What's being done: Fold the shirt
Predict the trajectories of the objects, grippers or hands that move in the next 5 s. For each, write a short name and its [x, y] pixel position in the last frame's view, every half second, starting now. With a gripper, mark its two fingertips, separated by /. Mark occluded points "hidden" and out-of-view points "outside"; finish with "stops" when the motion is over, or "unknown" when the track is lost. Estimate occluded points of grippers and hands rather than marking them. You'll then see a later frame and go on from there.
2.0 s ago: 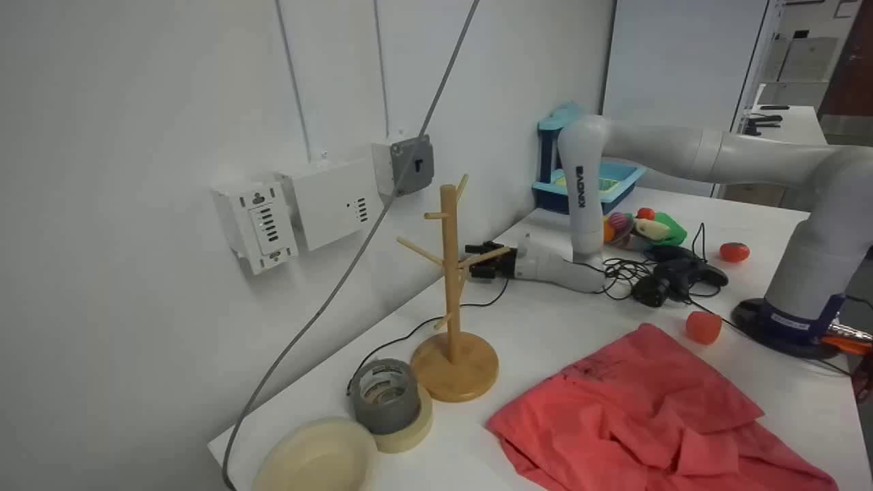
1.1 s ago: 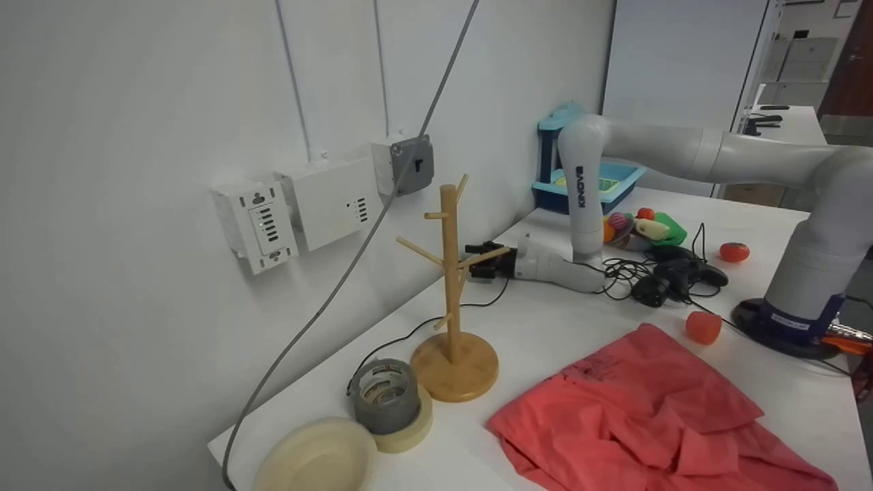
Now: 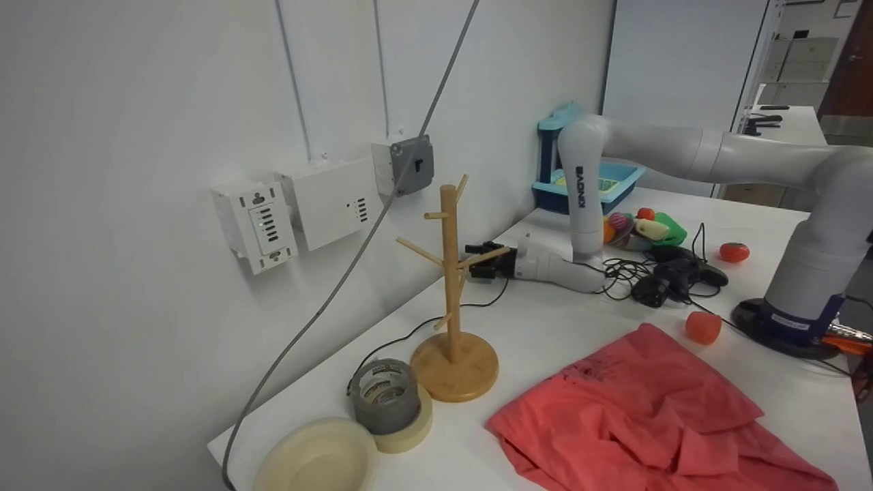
gripper: outside [855, 295]/[808, 333] [837, 383]/[781, 422] [836, 385]/[781, 425] [860, 432]/[783, 458] outside outside outside outside outside outside

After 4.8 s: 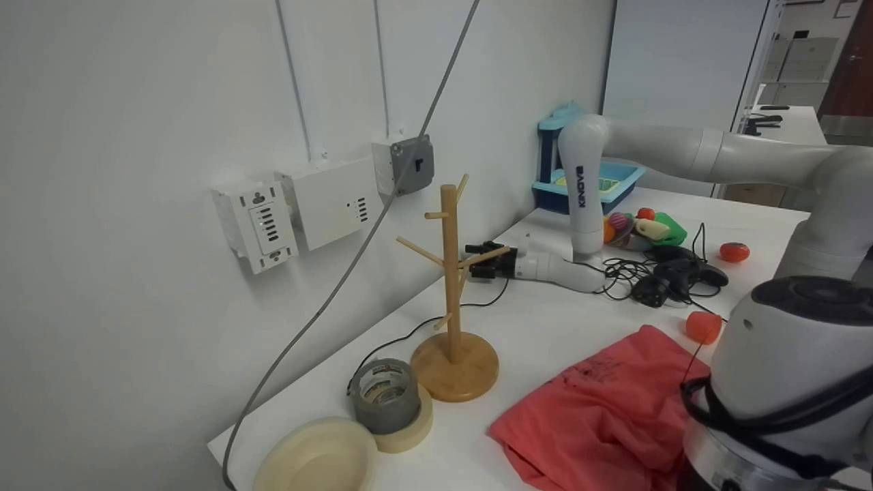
red printed shirt: [647, 431] [645, 445] [656, 452] [676, 448] [690, 443] [698, 440] [707, 437] [714, 434] [708, 431] [693, 433] [686, 435]
gripper: outside outside outside outside outside outside outside outside/[824, 490] [851, 486]/[797, 470] outside outside

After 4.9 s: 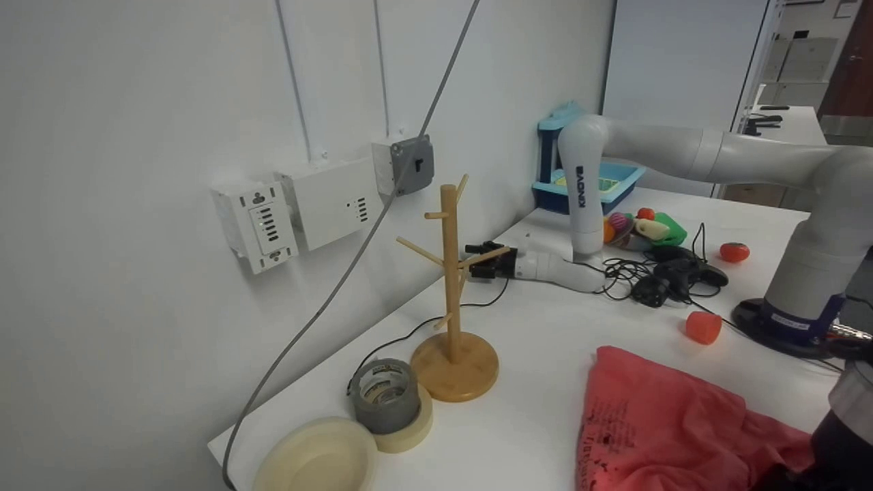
gripper: outside outside [855, 478]/outside [852, 486]/outside outside outside outside outside outside outside outside

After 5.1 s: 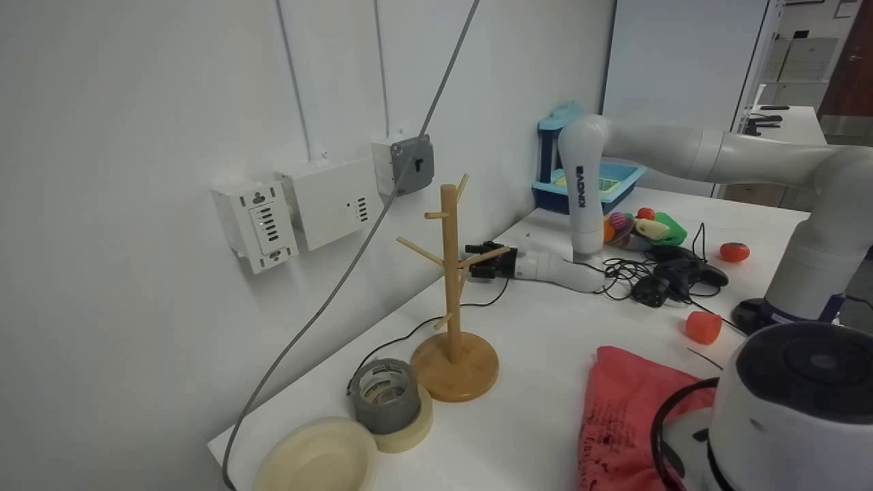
red printed shirt: [686, 435] [686, 437] [677, 445] [682, 444] [708, 442] [711, 432] stops
gripper: outside outside outside outside [782, 444]/[779, 447] [791, 415]/[786, 418] [789, 411]/[768, 425] [801, 381]/[752, 409] [839, 457]/[784, 489] [857, 458]/outside outside

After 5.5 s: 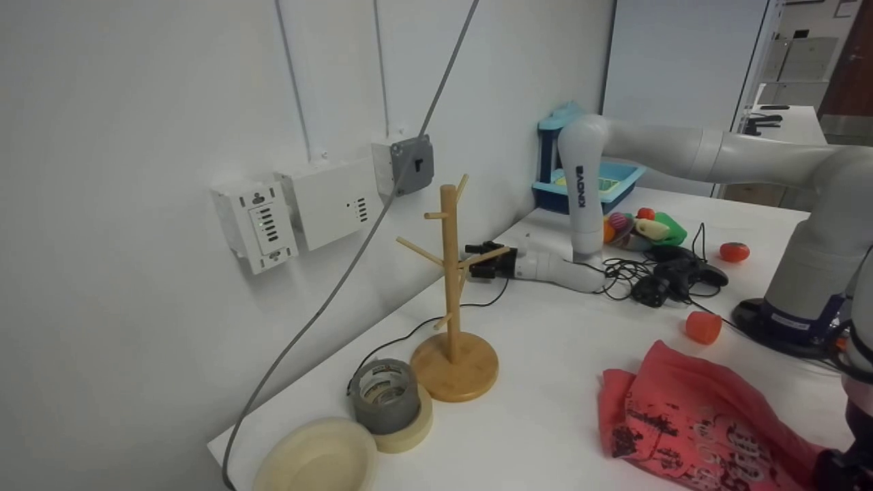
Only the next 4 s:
gripper: outside outside outside/[852, 484] [859, 454]/[787, 470] [815, 436]/[774, 472] [813, 436]/[777, 476] [799, 429]/[763, 469] [786, 423]/[746, 471] [770, 408]/[724, 457]

